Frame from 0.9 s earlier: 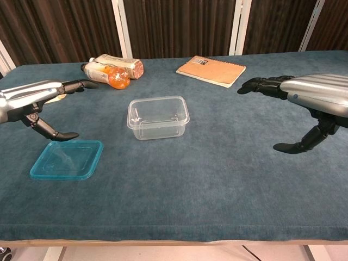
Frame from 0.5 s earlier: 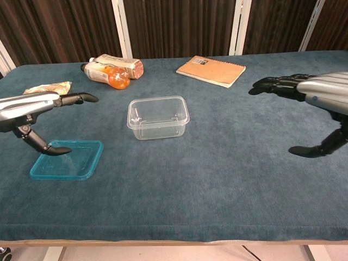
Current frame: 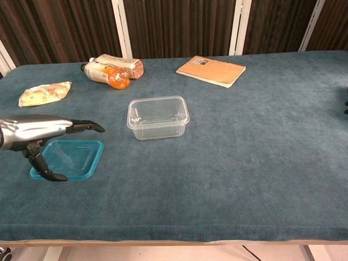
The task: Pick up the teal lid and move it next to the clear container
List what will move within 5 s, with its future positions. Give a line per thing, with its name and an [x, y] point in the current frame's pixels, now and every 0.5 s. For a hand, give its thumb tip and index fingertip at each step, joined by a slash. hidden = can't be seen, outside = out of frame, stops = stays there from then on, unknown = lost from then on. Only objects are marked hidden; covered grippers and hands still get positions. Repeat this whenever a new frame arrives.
teal plastic lid: [67, 159] [67, 159] [67, 159] [67, 160] [68, 160] [65, 158] [61, 146] [68, 121] [106, 97] [140, 98] [140, 99]
left robot hand: [68, 179]/[105, 131] [59, 179]/[93, 135] [58, 182]/[91, 138] [59, 182]/[90, 139] [59, 183]/[90, 140] [54, 181]/[83, 144] [53, 169]/[75, 137] [66, 141]/[80, 113] [109, 115]/[114, 88] [158, 111]/[159, 88] [151, 102]/[148, 89]

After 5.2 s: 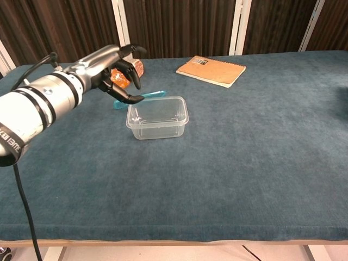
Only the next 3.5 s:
teal plastic lid: [140, 99] [140, 99] [140, 99] [140, 99] [136, 96] [130, 95] [118, 106] [108, 116]
left robot hand: [144, 98]/[139, 89] [115, 109]/[111, 86] [123, 108]/[119, 91] [128, 104]/[119, 97] [130, 99]/[119, 98] [127, 92]/[116, 95] [97, 77]/[85, 80] [58, 85]/[56, 69]

